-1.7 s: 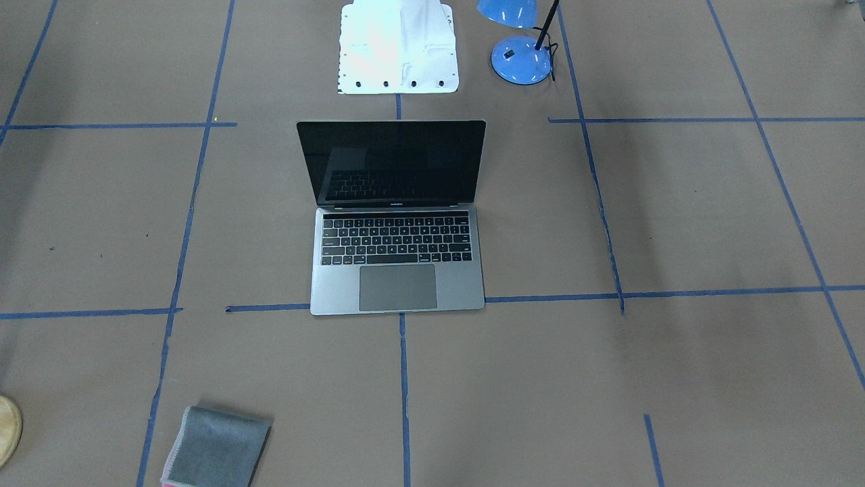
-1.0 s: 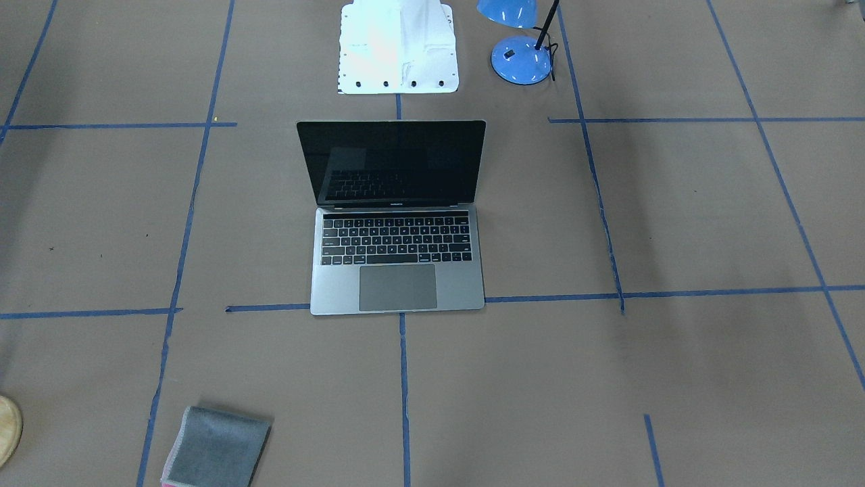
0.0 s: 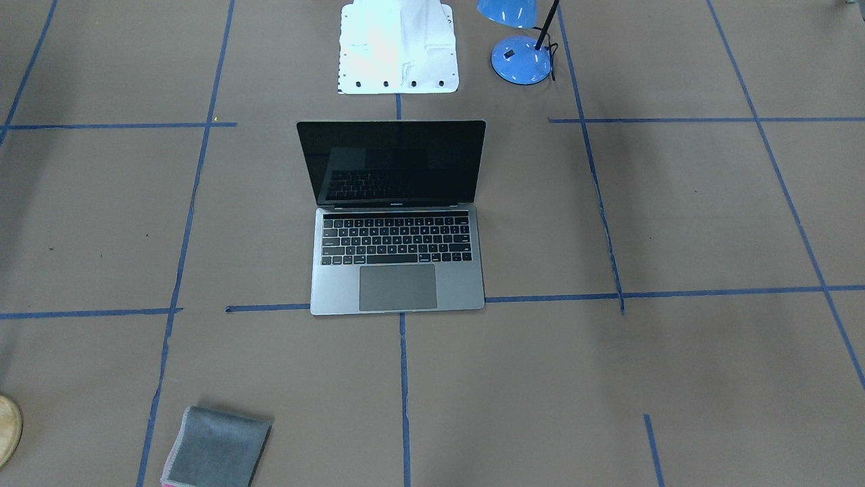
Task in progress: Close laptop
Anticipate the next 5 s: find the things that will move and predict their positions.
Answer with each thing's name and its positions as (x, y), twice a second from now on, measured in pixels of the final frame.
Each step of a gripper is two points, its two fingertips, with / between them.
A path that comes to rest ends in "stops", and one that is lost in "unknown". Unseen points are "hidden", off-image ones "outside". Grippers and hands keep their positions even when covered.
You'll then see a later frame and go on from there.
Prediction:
left gripper: outside outside outside outside outside (57, 154)/(73, 145) (101, 139)/(114, 131) (168, 115)/(175, 109) (247, 102)/(252, 98) (308, 98)/(314, 95) (345, 100)/(350, 97)
right gripper: outside outside outside (768, 134)/(824, 140) (651, 120)/(699, 131) (554, 110)/(585, 118) (505, 96)/(521, 102) (470, 80)/(478, 84) (446, 74)/(451, 77) (440, 84)/(444, 86) (443, 103)/(448, 105)

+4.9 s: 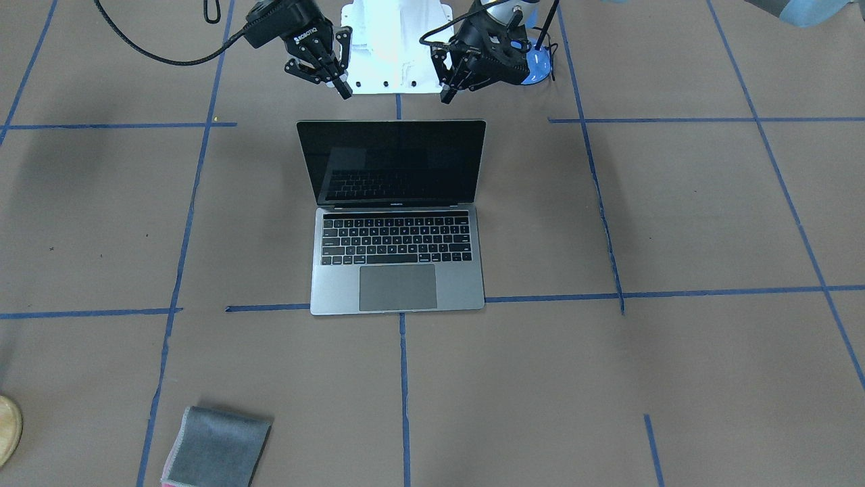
silver laptop: (395, 218) (395, 222) (395, 226) (396, 241) (396, 251) (396, 257) stops
left gripper: (345, 97)/(350, 95) (346, 113)/(352, 110) (348, 129)/(354, 126) (346, 167)/(352, 165) (339, 199)/(345, 197) (329, 222)/(334, 219) (332, 251)/(338, 249) (336, 278)/(342, 277) (338, 298)/(343, 296) stops
right gripper: (442, 100)/(447, 101) (446, 118)/(451, 119) (449, 135)/(455, 136) (450, 149)/(456, 151) (452, 181)/(457, 182) (454, 224)/(459, 225) (450, 238)/(455, 239) (446, 254)/(451, 254) (445, 278)/(450, 278) (449, 289)/(454, 290) (450, 290)/(456, 292)

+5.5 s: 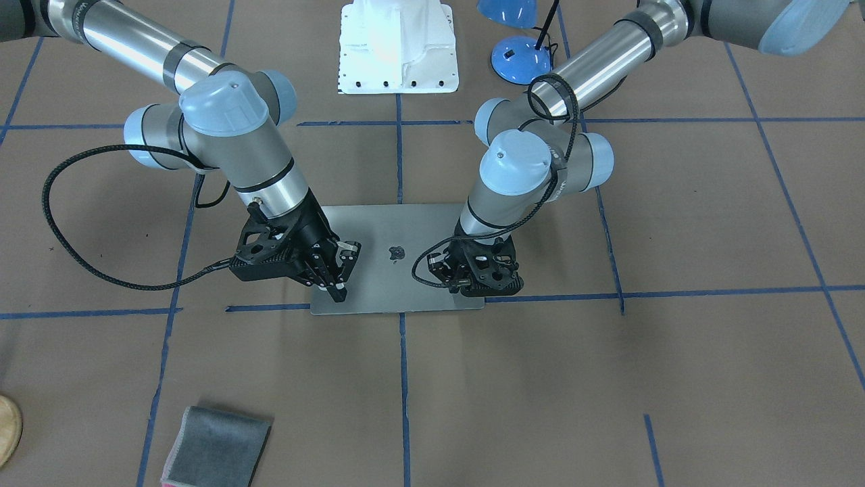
left gripper: (337, 300)/(343, 298) (274, 255)/(305, 252) (212, 209)/(266, 207) (180, 185)/(246, 183) outside outside outside outside outside outside outside
right gripper: (450, 289)/(457, 291) (491, 272)/(517, 272) (532, 254)/(578, 253) (635, 226)/(681, 226) (805, 186)/(833, 189) outside outside outside outside outside outside

